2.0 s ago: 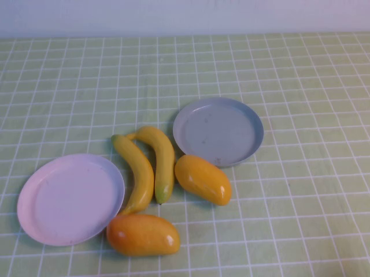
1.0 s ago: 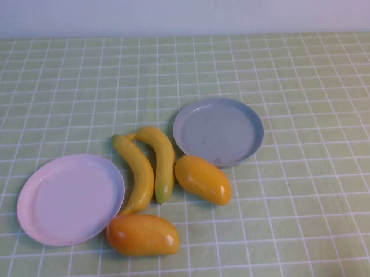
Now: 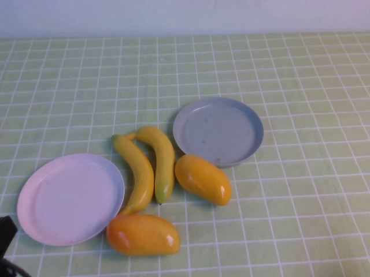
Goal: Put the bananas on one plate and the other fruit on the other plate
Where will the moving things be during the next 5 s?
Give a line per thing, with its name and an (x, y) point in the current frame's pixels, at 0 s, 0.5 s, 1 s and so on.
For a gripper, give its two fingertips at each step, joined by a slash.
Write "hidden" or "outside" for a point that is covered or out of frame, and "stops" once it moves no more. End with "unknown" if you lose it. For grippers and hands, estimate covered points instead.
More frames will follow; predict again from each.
red-orange mango: (143, 235) (143, 235) (143, 235) (143, 233) (143, 231) (146, 226) (150, 220) (75, 178) (58, 191) (73, 179) (72, 179)
robot's left gripper: (4, 225)/(4, 225) (73, 211)/(73, 211) (143, 221)/(143, 227) (165, 206)/(157, 249) (163, 213)/(153, 253) (161, 216)/(151, 252) (165, 206)/(162, 241) (74, 158)/(101, 178) (53, 174)/(81, 188) (48, 149)/(85, 161) (166, 141)/(167, 180)

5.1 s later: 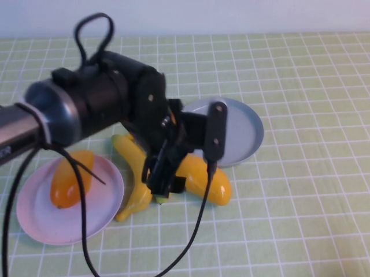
red-orange mango: (72, 178) (72, 178) (72, 178) (72, 178) (72, 178) (72, 178) (72, 178) (68, 178) (61, 177) stops
yellow-orange mango: (203, 179) (203, 179) (203, 182) (197, 175) (147, 166) (101, 190) (85, 196) (81, 197) (78, 198) (80, 199) (80, 200)
robot's left gripper: (184, 146)/(178, 185) (216, 160)/(204, 196) (217, 169)/(206, 201) (218, 156)/(214, 186) (129, 148)/(152, 169) (90, 176)/(117, 190) (80, 182)/(107, 196) (75, 181)/(106, 196) (72, 174)/(85, 180) (46, 164)/(47, 164) (9, 204)/(9, 204)

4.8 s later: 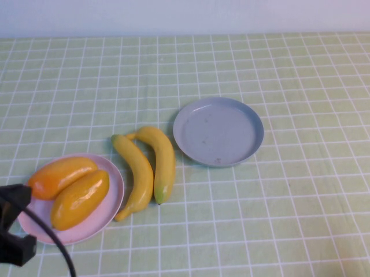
robot's left gripper: (26, 193)/(26, 194) (17, 190)/(17, 190) outside outside stops
robot's right gripper: outside outside outside outside outside outside outside outside (295, 174)/(295, 174) (166, 169)/(179, 164) (153, 155)/(173, 151)

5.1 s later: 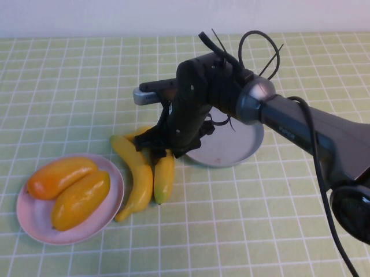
red-orange mango: (62, 178) (62, 178) (62, 178) (62, 178) (62, 178) (62, 178) (59, 180) (57, 183) stops
yellow-orange mango: (80, 200) (80, 200) (80, 200) (80, 200) (80, 200) (80, 200) (78, 202) (75, 207) stops
yellow banana: (161, 158) (158, 137) (197, 119) (237, 112) (235, 115) (234, 119) (233, 120) (233, 120) (233, 120) (238, 119) (239, 119)
yellow banana: (138, 176) (136, 178) (135, 178) (135, 178) (135, 177) (136, 176) (136, 176) (136, 176) (157, 128) (207, 124) (217, 126)
pink plate: (71, 199) (71, 199) (71, 199) (71, 199) (71, 199) (71, 199) (67, 202) (65, 205) stops
robot's right gripper: (154, 159)/(173, 155) (157, 161)/(173, 157) (216, 106)/(232, 102) (230, 126)/(246, 123) (220, 104)/(247, 98) (135, 156)/(157, 143) (130, 181)/(149, 166) (132, 180)/(146, 171) (156, 126)/(170, 118) (213, 123)/(227, 116) (213, 128)/(232, 117)

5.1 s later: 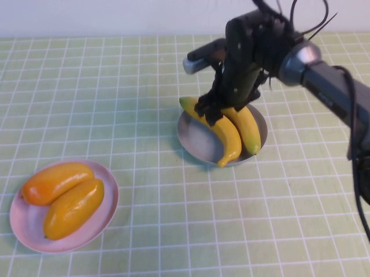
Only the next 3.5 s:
robot's right gripper: (211, 121)/(234, 109) (246, 95)/(247, 95) (360, 200)/(361, 200) (364, 225)/(364, 225) outside outside outside outside

